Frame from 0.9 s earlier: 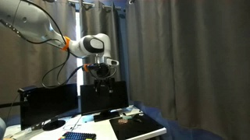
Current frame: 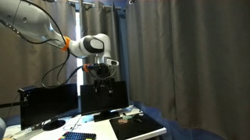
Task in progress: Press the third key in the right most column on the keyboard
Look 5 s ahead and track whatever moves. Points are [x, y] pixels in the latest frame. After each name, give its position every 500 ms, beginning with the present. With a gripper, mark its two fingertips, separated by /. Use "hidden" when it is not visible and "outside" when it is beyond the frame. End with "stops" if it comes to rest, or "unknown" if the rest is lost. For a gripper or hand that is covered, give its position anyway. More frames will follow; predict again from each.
gripper: [110, 97]/[100, 96] [97, 108]/[90, 105] [90, 120]/[86, 115] [89, 122]/[86, 118] [87, 129]/[86, 123] [89, 135]/[89, 131] [91, 135]/[91, 135] [92, 136]/[92, 135] stops

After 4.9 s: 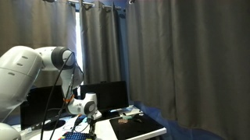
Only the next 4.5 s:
gripper: [93, 137]/[93, 137] [94, 137]/[94, 137] [93, 138]/[93, 138] [93, 138]/[93, 138] [93, 138]/[93, 138] [93, 137]/[93, 136] [92, 136]/[92, 134] [91, 130]/[90, 126] [91, 119]/[87, 116] [92, 113]/[84, 112]

